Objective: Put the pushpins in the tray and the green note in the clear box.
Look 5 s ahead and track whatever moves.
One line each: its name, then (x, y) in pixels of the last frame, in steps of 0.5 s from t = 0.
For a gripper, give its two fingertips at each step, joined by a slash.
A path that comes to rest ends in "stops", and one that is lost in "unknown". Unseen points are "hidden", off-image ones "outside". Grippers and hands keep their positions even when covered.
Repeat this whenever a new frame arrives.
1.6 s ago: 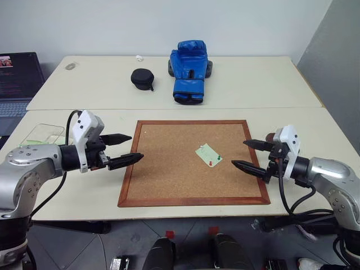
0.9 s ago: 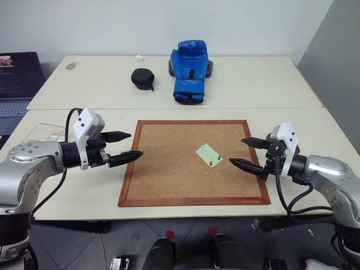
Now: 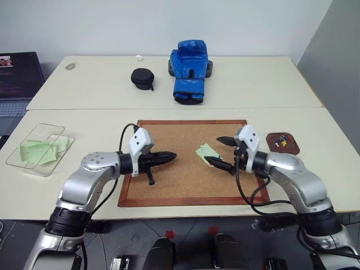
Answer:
white pushpin: (201, 147) (202, 147) (202, 147) (202, 145) (202, 143) hidden hidden (281, 137) stops
left gripper: (176, 154)/(177, 156) (178, 158)/(179, 160) (180, 162)/(181, 164) stops
right gripper: (216, 139)/(204, 157) (209, 142)/(200, 155) (202, 145)/(197, 152) (201, 143)/(198, 148) (200, 141)/(199, 143) (251, 123)/(250, 125) (278, 137)/(277, 139) (285, 135)/(276, 141) (238, 146)/(229, 157) (223, 152)/(218, 160) (220, 151)/(217, 155)

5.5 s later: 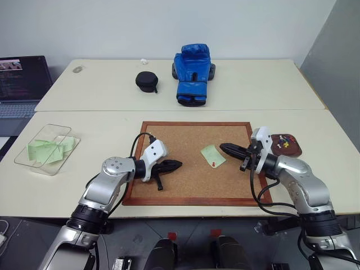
right gripper: (220, 144)/(219, 146) (273, 139)/(272, 141) (277, 137)/(273, 141) (263, 134)/(255, 141) (239, 140)/(231, 150) (227, 149)/(221, 155) (214, 157)/(212, 160) (220, 151)/(219, 153) (244, 129)/(243, 130) (288, 140)/(287, 142) (289, 143)/(285, 145)

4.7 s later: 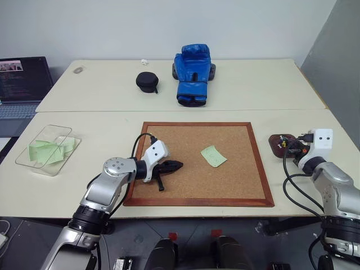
green paper note: (214, 156) (214, 156) (214, 156) (214, 156) (214, 156) (213, 156) (213, 156) (203, 152) (149, 133) (96, 113) (53, 125)
left gripper: (183, 163)/(183, 165) (183, 163)/(183, 165) (183, 163)/(184, 165) (184, 163)/(184, 165) (186, 162)/(186, 164) (194, 156)/(196, 162) (203, 150)/(206, 160) (196, 143)/(200, 153) (140, 126)/(142, 132) (85, 108)/(84, 110) (42, 122)/(43, 125)
right gripper: (287, 143)/(286, 145) (290, 143)/(283, 145) (299, 137)/(286, 137) (283, 133)/(267, 139) (241, 143)/(230, 163) (242, 145)/(230, 165) (243, 147)/(230, 167) (240, 145)/(226, 166) (217, 130)/(206, 154) (195, 115)/(186, 143) (188, 121)/(181, 150)

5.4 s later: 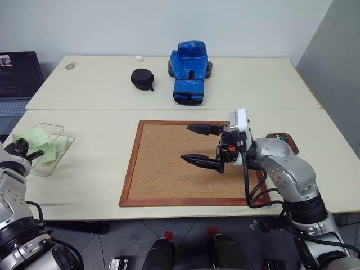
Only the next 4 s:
green paper note: (30, 140) (23, 138) (25, 140) (27, 142) (24, 140) (21, 139) (34, 148) (42, 150) (44, 150)
left gripper: (22, 139)/(24, 141) (16, 135)/(30, 135) (12, 138)/(39, 136) (12, 140)/(41, 136) (9, 139)/(36, 135) (5, 138)/(31, 134) (21, 148)/(47, 143) (32, 150)/(60, 144) (27, 145)/(57, 140)

